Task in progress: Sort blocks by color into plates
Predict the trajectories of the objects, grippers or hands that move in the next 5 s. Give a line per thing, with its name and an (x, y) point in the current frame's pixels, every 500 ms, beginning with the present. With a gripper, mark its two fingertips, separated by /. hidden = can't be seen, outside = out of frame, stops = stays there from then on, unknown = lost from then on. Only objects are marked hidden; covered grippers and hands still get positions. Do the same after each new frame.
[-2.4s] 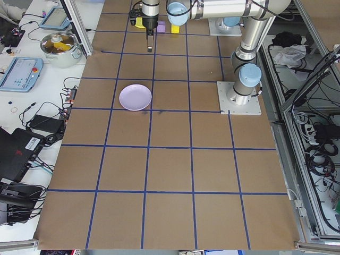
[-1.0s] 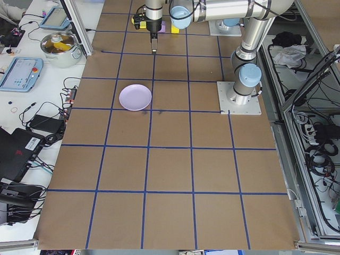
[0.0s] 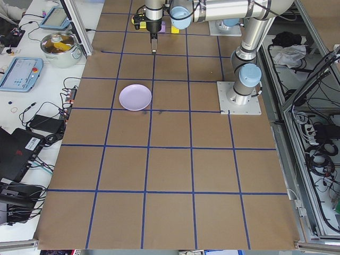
yellow block: (175, 28) (170, 22) (165, 15) (154, 15) (147, 15) stops
purple block: (161, 27) (161, 27) (161, 27) (161, 27) (161, 27) (161, 27) (161, 27) (161, 27) (161, 27) (161, 28) (162, 37)
right gripper: (175, 30)/(175, 26) (171, 23)/(170, 20) (166, 17)/(165, 13) (155, 17)/(154, 13) (150, 17)/(149, 13) (153, 19)/(153, 15) (157, 21)/(157, 17) (160, 24)/(159, 20) (160, 26)/(160, 22) (161, 30)/(161, 26) (163, 38)/(162, 35)

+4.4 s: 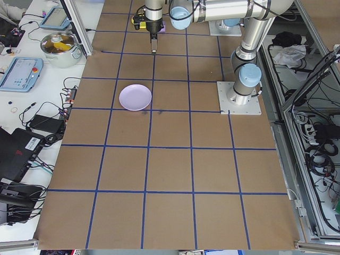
purple block: (161, 27) (162, 35) (163, 43) (166, 57) (167, 63) stops
left gripper: (154, 55)/(154, 52) (154, 55)/(154, 52) (154, 55)/(154, 52) (154, 55)/(154, 52) (156, 56)/(155, 52) (159, 55)/(158, 52) (163, 55)/(160, 52) (165, 58)/(161, 55) (166, 63)/(162, 60) (164, 66)/(161, 63) (164, 66)/(161, 63)
right gripper: (161, 28)/(160, 24) (163, 37)/(161, 33) (165, 45)/(162, 41) (166, 55)/(164, 51) (167, 55)/(165, 51) (167, 47)/(165, 42) (168, 38)/(166, 34) (168, 35)/(166, 31) stops

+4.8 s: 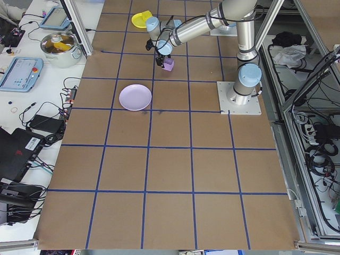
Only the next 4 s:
purple block: (168, 64) (169, 63) (165, 62) (153, 63) (147, 72) (141, 81) (137, 87) (134, 92) (132, 96)
left gripper: (163, 67)/(160, 64) (165, 65)/(162, 62) (163, 63)/(161, 60) (152, 64)/(149, 60) (146, 73)/(143, 69) (140, 83)/(137, 79) (139, 85)/(137, 81) (142, 83)/(139, 79) (144, 81)/(141, 78)

